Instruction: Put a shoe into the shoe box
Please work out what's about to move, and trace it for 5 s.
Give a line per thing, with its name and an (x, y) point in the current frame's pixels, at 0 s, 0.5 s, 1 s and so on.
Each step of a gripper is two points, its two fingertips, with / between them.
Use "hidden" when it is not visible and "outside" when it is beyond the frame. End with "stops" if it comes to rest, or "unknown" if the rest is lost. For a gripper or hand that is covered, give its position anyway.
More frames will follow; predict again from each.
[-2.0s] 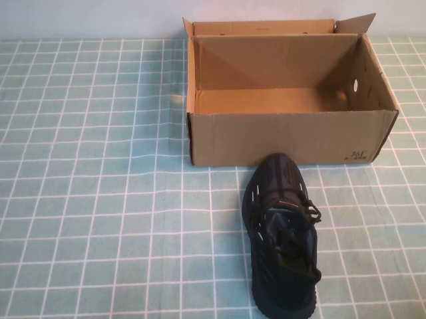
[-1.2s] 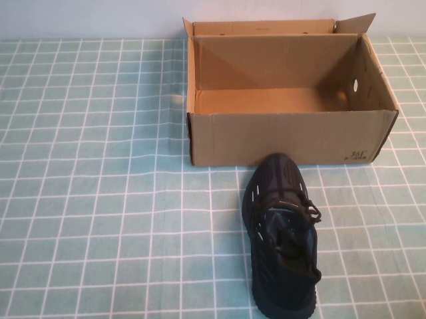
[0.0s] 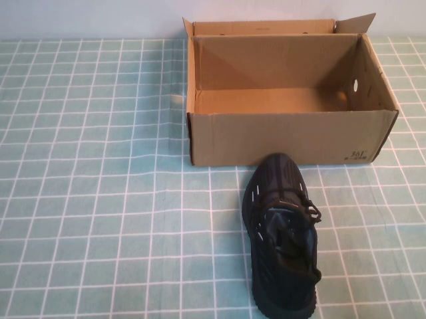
black shoe: (282, 237) (282, 237) (282, 237) (282, 237) (282, 237) (283, 237) (300, 228) (336, 203) (312, 172) (288, 142) (278, 116)
robot's left gripper: outside outside outside outside outside outside outside outside outside outside (10, 189)/(10, 189)
robot's right gripper: outside outside (330, 203)/(332, 201) (285, 220)/(291, 188) (285, 218)/(288, 190) (286, 212)/(287, 203) (303, 202)/(303, 201) (332, 143)/(332, 142) (329, 137)/(330, 136) (298, 94)/(299, 94) (279, 46)/(280, 46)

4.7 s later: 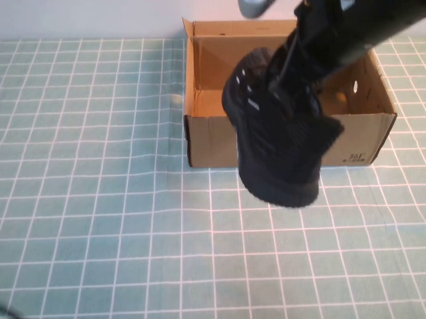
black shoe: (279, 130) (277, 107) (274, 97) (269, 94) (265, 91) (261, 89) (259, 88) (258, 79) (256, 68) (259, 55) (269, 50)
robot's left gripper: outside (57, 147)/(57, 147) (198, 100)/(200, 100) (223, 94)/(264, 126) (245, 93)/(290, 121) (230, 96)/(273, 119) (232, 90)/(271, 110) (240, 96)/(246, 99) (240, 92)/(244, 94) (208, 17)/(211, 19) (240, 32)/(242, 34)
robot's right gripper: (287, 71)/(288, 71) (277, 48)/(277, 47) (292, 40)/(293, 40) (280, 41)/(281, 41) (275, 46)/(276, 46) (271, 48)/(272, 48) (269, 49)/(269, 48) (270, 50)/(270, 50) (266, 64)/(284, 56) (305, 14)/(307, 13) (408, 95)/(409, 94)

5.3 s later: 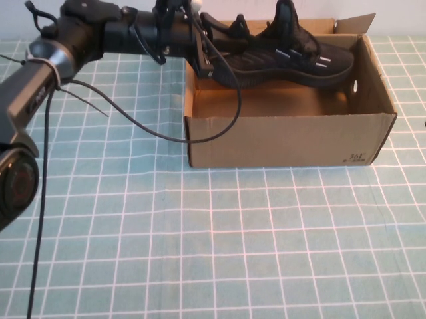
black shoe: (276, 58) (285, 75) (285, 74) (281, 82) (276, 89) (273, 96) (273, 96) (273, 96) (272, 96) (270, 94) (274, 93)
robot's left gripper: (245, 40)/(246, 42) (256, 58)/(256, 60) (252, 56)/(253, 58) (245, 58)/(250, 69) (237, 42)/(250, 51) (223, 59)/(240, 63) (212, 66)/(228, 71) (216, 76)/(232, 81) (217, 83)/(226, 86) (226, 71)/(227, 71) (225, 72)/(235, 77)
robot's right gripper: outside outside outside outside outside outside outside (421, 181)/(421, 181) (415, 177)/(415, 177) (410, 176)/(411, 176) (407, 178)/(408, 178)

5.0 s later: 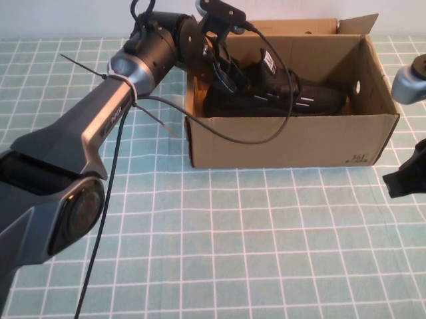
robot's left gripper: (225, 72)/(235, 77) (210, 31)/(231, 38) (191, 23)/(191, 23) outside (105, 57)/(105, 57) (32, 210)/(32, 210) (4, 257)/(5, 257) (32, 284)/(32, 284) (33, 287)/(34, 287) stops
robot's right gripper: (407, 178)/(408, 178) (413, 180)/(414, 180) outside outside outside outside outside outside outside outside outside

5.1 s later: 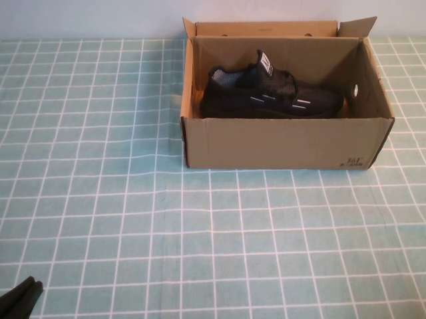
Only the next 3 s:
robot's left gripper: (34, 287)/(34, 287) (34, 287)/(34, 287) outside outside outside outside unknown

